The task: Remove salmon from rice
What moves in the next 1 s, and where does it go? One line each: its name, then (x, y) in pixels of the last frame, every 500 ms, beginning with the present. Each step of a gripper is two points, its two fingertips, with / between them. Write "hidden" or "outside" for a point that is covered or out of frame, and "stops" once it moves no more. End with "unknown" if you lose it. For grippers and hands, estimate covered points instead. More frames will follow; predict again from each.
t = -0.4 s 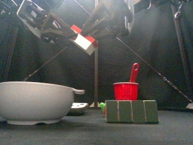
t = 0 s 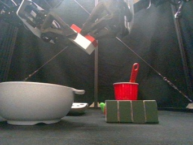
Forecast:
red toy salmon slice: (84, 36) (84, 39) (89, 46)
white toy rice block: (81, 41) (74, 41) (67, 38)
left gripper: (77, 35)/(73, 43) (71, 34)/(67, 42) (62, 31)/(60, 39)
right gripper: (81, 33)/(89, 37) (82, 38)/(89, 41) (86, 45)/(93, 48)

